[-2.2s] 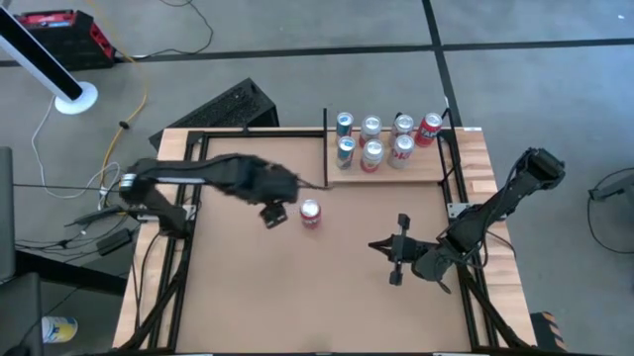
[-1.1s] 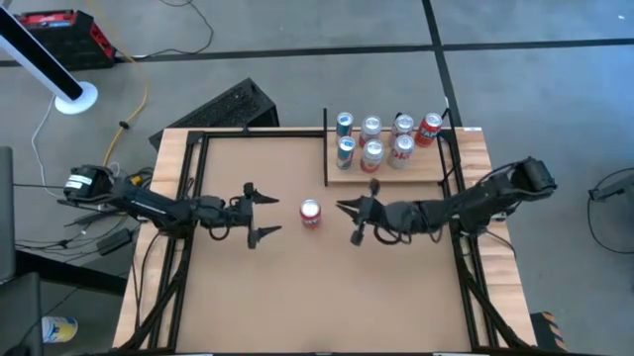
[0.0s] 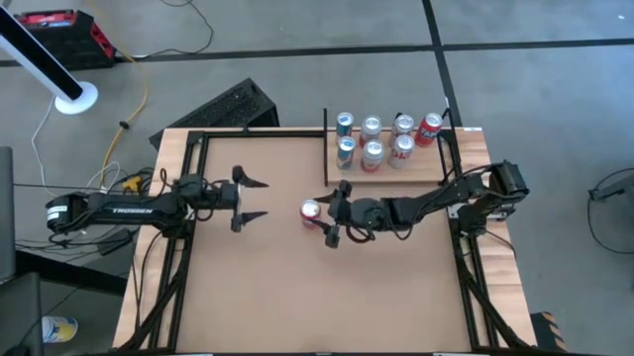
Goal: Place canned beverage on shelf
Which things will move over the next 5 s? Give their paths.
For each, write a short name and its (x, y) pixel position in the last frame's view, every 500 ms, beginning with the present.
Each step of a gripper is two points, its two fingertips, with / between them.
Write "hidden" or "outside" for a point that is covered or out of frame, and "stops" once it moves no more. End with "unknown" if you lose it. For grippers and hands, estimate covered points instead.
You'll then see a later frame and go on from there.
red soda can: (311, 214) (311, 214) (311, 214) (311, 214) (311, 214) (311, 214) (312, 213) (325, 206) (341, 198) stops
robot's left gripper: (268, 187)/(268, 211) (268, 187)/(268, 211) (268, 189)/(268, 213) (268, 189)/(268, 213) (269, 190)/(268, 214) (269, 190)/(268, 214) (269, 190)/(268, 214) (269, 191)/(268, 215) (269, 191)/(267, 215) (276, 193)/(276, 214) (300, 209)/(300, 215)
robot's right gripper: (308, 217)/(314, 198) (307, 215)/(313, 196) (307, 213)/(315, 192) (303, 213)/(314, 191) (301, 211)/(315, 190) (301, 215)/(314, 194) (302, 213)/(313, 196) (323, 205)/(327, 198) (345, 210)/(347, 207) (360, 205)/(362, 204) (366, 191)/(366, 191)

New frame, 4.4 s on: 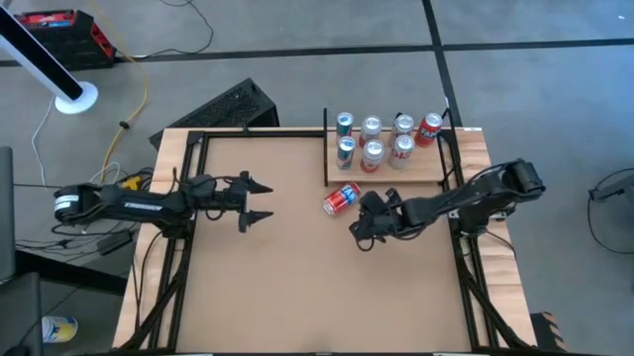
red soda can: (341, 198) (341, 198) (341, 198) (337, 199) (334, 199) (332, 200) (334, 212) (339, 226) (343, 229) hidden hidden
robot's left gripper: (273, 191)/(273, 212) (296, 201)/(296, 213) (319, 218)/(319, 218) (325, 213)/(325, 213) (326, 212)/(326, 212) (323, 214)/(323, 214) (319, 216)/(319, 216) (304, 217)/(304, 217) (297, 214)/(297, 214) stops
robot's right gripper: (358, 209)/(362, 205) (366, 192)/(366, 192) (365, 187)/(365, 187) (362, 187)/(362, 187) (353, 190)/(353, 190) (340, 191)/(340, 191) (332, 201)/(332, 201) (340, 218)/(340, 215) (348, 223)/(346, 210) (361, 239)/(353, 223) (365, 246)/(356, 232)

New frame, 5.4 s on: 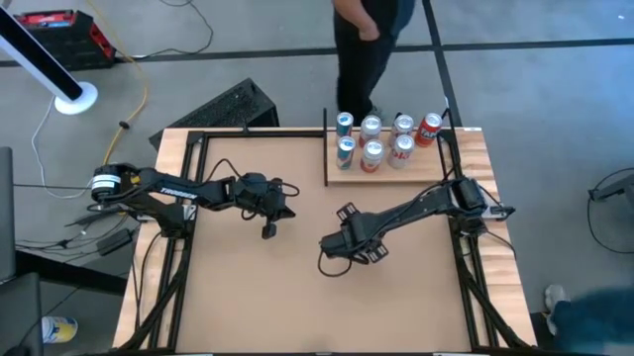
red soda can: hidden hidden hidden hidden (344, 244) (347, 246) (350, 249) (354, 248) (348, 240) (332, 239) (327, 240)
robot's left gripper: (296, 215)/(296, 215) (296, 215)/(296, 215) (296, 216)/(296, 216) (296, 216)/(296, 216) (296, 216)/(296, 216) (295, 216)/(295, 216) (295, 219)/(295, 219) (297, 218)/(297, 218) (301, 227)/(301, 227) (311, 241)/(311, 241) (311, 242)/(311, 242)
robot's right gripper: (367, 238)/(357, 224) (353, 242)/(344, 228) (343, 239)/(337, 224) (343, 244)/(338, 226) (340, 257)/(334, 234) (337, 261)/(331, 241) (339, 265)/(334, 245) (348, 257)/(347, 236) (346, 246)/(346, 226) (327, 246)/(329, 226) (323, 247)/(325, 228)

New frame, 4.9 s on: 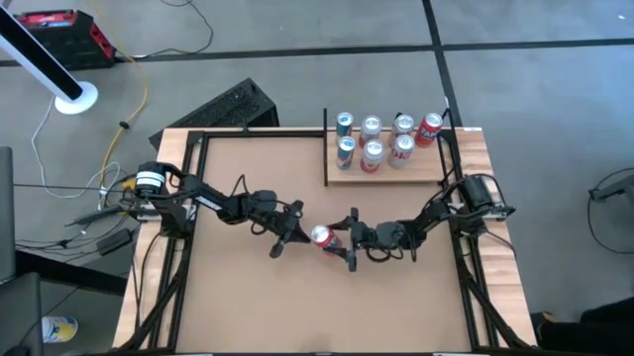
red soda can: (327, 240) (327, 240) (327, 239) (329, 240) (332, 241) (332, 241) (332, 241) (333, 241) (343, 242) (381, 228) (413, 191)
robot's right gripper: (323, 247)/(325, 228) (323, 247)/(325, 227) (323, 247)/(325, 226) (323, 248)/(325, 224) (334, 243)/(337, 219) (328, 241)/(339, 217) (322, 243)/(336, 222) (325, 245)/(340, 225) (332, 244)/(342, 229) (373, 227)/(382, 209) (406, 193)/(416, 176)

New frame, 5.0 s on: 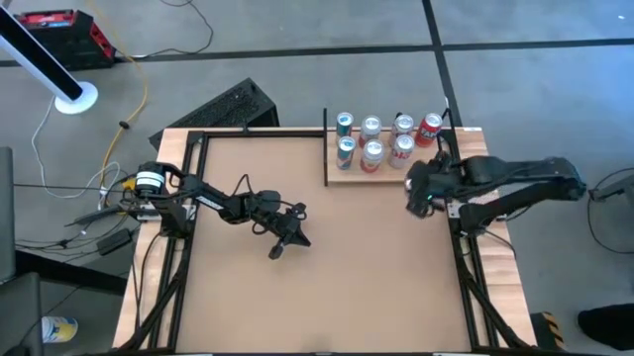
red soda can: (413, 191) (423, 170) (426, 164) (428, 160) (428, 160) (428, 159) (428, 159) (429, 158) (431, 155) stops
robot's right gripper: (406, 193)/(416, 176) (417, 171)/(428, 157) (421, 158)/(433, 146) (422, 158)/(435, 146) (421, 158)/(436, 143) (420, 148)/(436, 134) (426, 173)/(429, 169) (426, 167)/(426, 167) (435, 159)/(435, 158) (431, 164)/(431, 164) (395, 186)/(395, 185)

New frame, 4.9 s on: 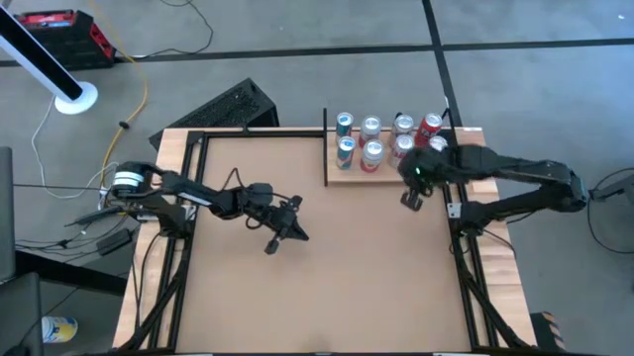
robot's left gripper: (310, 239)/(310, 239) (291, 221)/(291, 221) (269, 206)/(269, 206) (260, 208)/(260, 208) (254, 204)/(254, 204) (247, 186)/(247, 186) stops
robot's right gripper: (406, 180)/(406, 179) (389, 193)/(389, 192) (387, 202)/(387, 202) (387, 202)/(387, 202) (391, 195)/(391, 194) (393, 190)/(393, 188) (391, 192)/(391, 190) (389, 198)/(389, 197) stops

